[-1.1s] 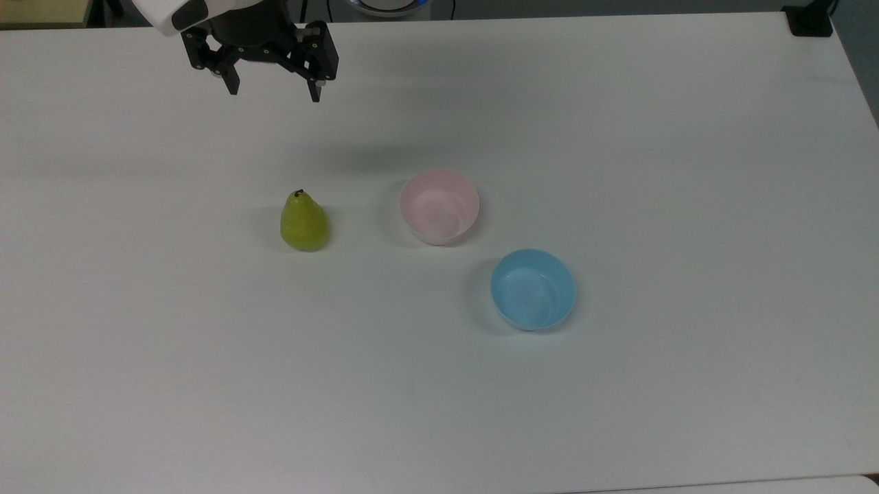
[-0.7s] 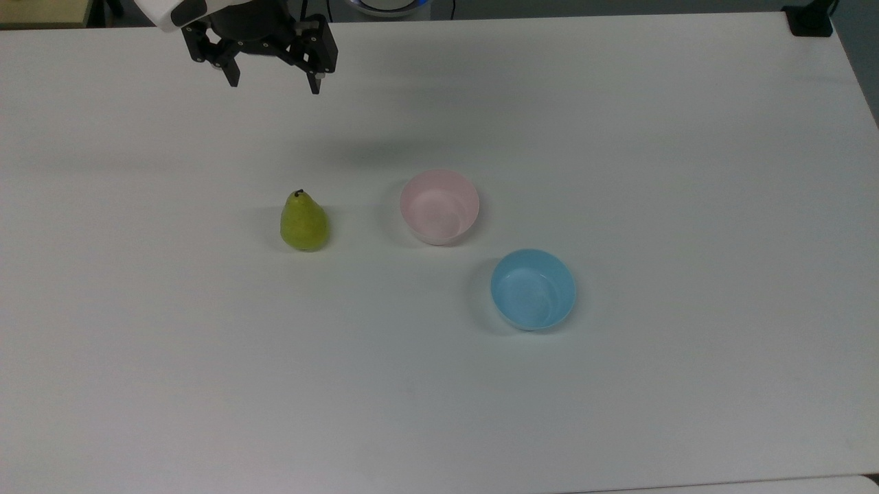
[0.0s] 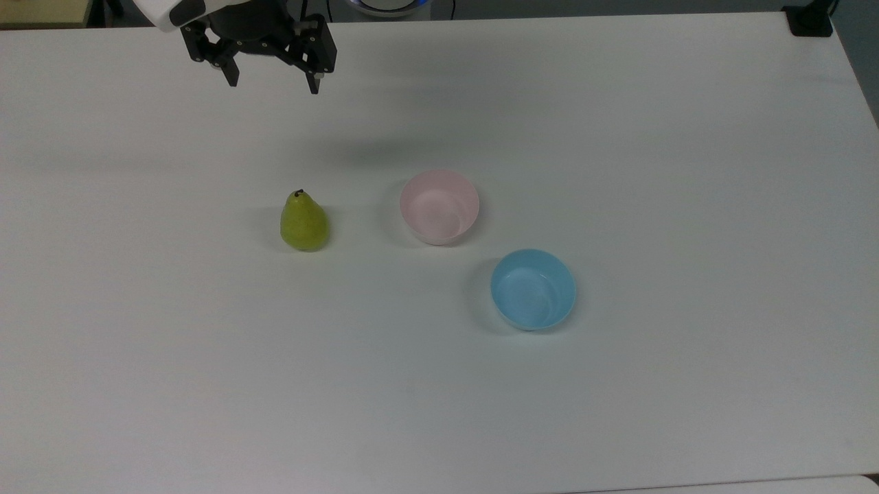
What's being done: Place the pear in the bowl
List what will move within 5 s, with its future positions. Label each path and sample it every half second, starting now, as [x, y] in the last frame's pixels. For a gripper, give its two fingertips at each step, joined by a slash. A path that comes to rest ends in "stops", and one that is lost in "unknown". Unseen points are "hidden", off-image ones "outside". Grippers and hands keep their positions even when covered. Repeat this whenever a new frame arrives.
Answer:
green pear: [305, 222] [305, 222] [305, 222] [298, 220] [292, 222] [277, 200] [296, 167] [409, 164] [439, 180] [444, 201] [445, 203]
gripper: [239, 81]/[315, 89] [240, 138]/[311, 147] [252, 183]/[317, 189] [262, 211]/[322, 215] [272, 220]/[317, 223] [254, 196]/[303, 201] [264, 167]/[317, 172] [390, 166]/[441, 164] [425, 182]/[470, 177] [417, 196]/[472, 190] [399, 176]/[463, 172]

